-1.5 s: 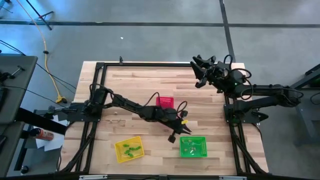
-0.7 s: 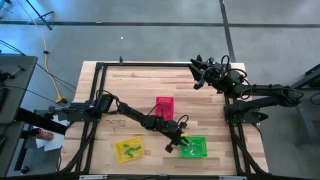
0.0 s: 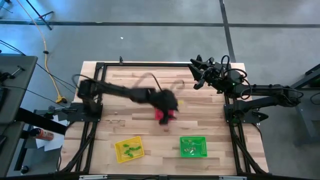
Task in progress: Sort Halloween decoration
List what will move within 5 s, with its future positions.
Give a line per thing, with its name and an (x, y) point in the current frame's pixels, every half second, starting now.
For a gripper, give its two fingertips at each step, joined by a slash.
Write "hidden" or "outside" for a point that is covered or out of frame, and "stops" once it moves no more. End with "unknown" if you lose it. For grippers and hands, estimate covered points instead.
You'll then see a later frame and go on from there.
robot's left gripper: (178, 113)/(176, 119) (154, 92)/(154, 97) (147, 84)/(149, 90) stops
robot's right gripper: (188, 64)/(190, 60) (187, 65)/(189, 61) (181, 77)/(182, 74) (203, 75)/(207, 73) (214, 81)/(219, 80) (219, 79)/(220, 79) (218, 84)/(218, 84) (219, 86)/(219, 86) (223, 94)/(223, 94) (220, 94)/(220, 94) (217, 98)/(217, 98)

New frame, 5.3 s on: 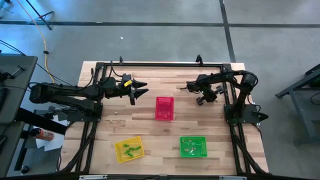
robot's right gripper: (214, 102)/(214, 102) (213, 94)/(213, 94) (217, 100)/(219, 100) (215, 98)/(220, 99) (214, 100)/(219, 100) (214, 101)/(219, 101) (215, 101)/(217, 101) (215, 101)/(216, 101) (210, 94)/(211, 94) (182, 87)/(182, 87) (179, 92)/(178, 91)

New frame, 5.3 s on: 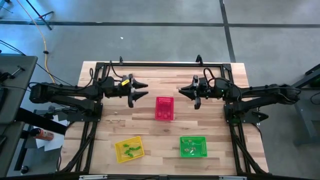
small pale toy bone: (179, 89) (184, 115) (189, 140) (190, 145) (189, 143) stops
robot's left gripper: (148, 86)/(149, 92) (148, 88)/(149, 95) (148, 88)/(149, 94) (148, 88)/(149, 95) (148, 89)/(149, 95) (148, 89)/(149, 95) (148, 89)/(149, 95) (148, 89)/(149, 95) (148, 90)/(149, 95) (122, 109)/(125, 114) (116, 116)/(120, 120)
robot's right gripper: (179, 91)/(179, 90) (179, 98)/(178, 97) (191, 142)/(191, 141) (192, 146)/(193, 146) (192, 147)/(193, 147) (188, 147)/(193, 146) (173, 107)/(175, 102) (169, 96)/(171, 90) stops

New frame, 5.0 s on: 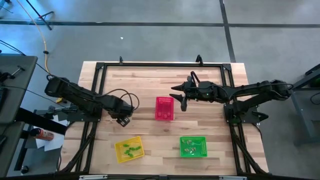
small pale toy bone: hidden hidden hidden hidden (155, 93) (155, 94) (170, 116) (182, 134) (188, 146) stops
robot's left gripper: (116, 116)/(120, 120) (117, 119)/(120, 122) (118, 121)/(119, 122) (131, 116)/(131, 116) (155, 92)/(155, 92) (155, 94)/(155, 94) (168, 115)/(168, 115) (187, 138)/(187, 138) (187, 144)/(187, 145) (171, 109)/(171, 112) (151, 96)/(152, 100)
robot's right gripper: (170, 94)/(171, 88) (170, 95)/(172, 89) (170, 95)/(172, 89) (170, 95)/(172, 89) (168, 95)/(169, 89) (168, 95)/(169, 89) (183, 71)/(185, 65) (184, 70)/(186, 64) (184, 70)/(186, 64) (186, 67)/(189, 61) (179, 80)/(179, 74)

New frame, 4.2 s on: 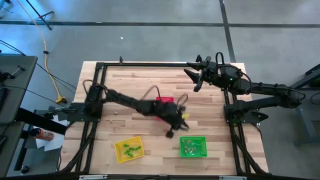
small pale toy bone: (111, 122) (111, 122) (111, 122) (111, 122) (111, 122) hidden hidden hidden hidden hidden (143, 103)
robot's left gripper: (189, 130)/(188, 132) (161, 102)/(161, 106) (149, 91)/(149, 97) (149, 89)/(149, 97) (129, 104)/(132, 109) (107, 119)/(111, 124) (109, 119)/(113, 124) (110, 120)/(113, 123) (111, 122)/(112, 123) (118, 121)/(119, 122) (148, 100)/(148, 102)
robot's right gripper: (184, 69)/(186, 64) (186, 67)/(189, 61) (172, 92)/(172, 86) (169, 95)/(169, 89) (169, 95)/(169, 89) (169, 93)/(170, 87) (168, 94)/(169, 88) (168, 94)/(169, 88) (168, 94)/(169, 88) (168, 94)/(169, 88) (167, 92)/(167, 86)

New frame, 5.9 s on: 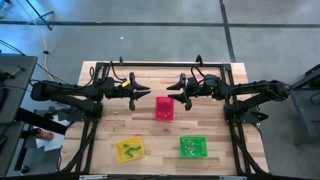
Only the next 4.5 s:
small pale toy bone: (150, 91) (159, 98) (181, 120) (182, 130) (183, 141) (184, 145) stops
robot's left gripper: (150, 89)/(150, 91) (158, 97)/(158, 99) (180, 119)/(180, 121) (193, 143)/(192, 145) (193, 142)/(190, 147) (173, 110)/(172, 117) (152, 98)/(152, 103) (148, 89)/(148, 96) stops
robot's right gripper: (168, 95)/(167, 89) (168, 84)/(168, 78) (171, 68)/(173, 62) (171, 68)/(173, 62) (171, 68)/(173, 62) (175, 65)/(177, 59) (174, 72)/(174, 66) (170, 98)/(169, 92) stops

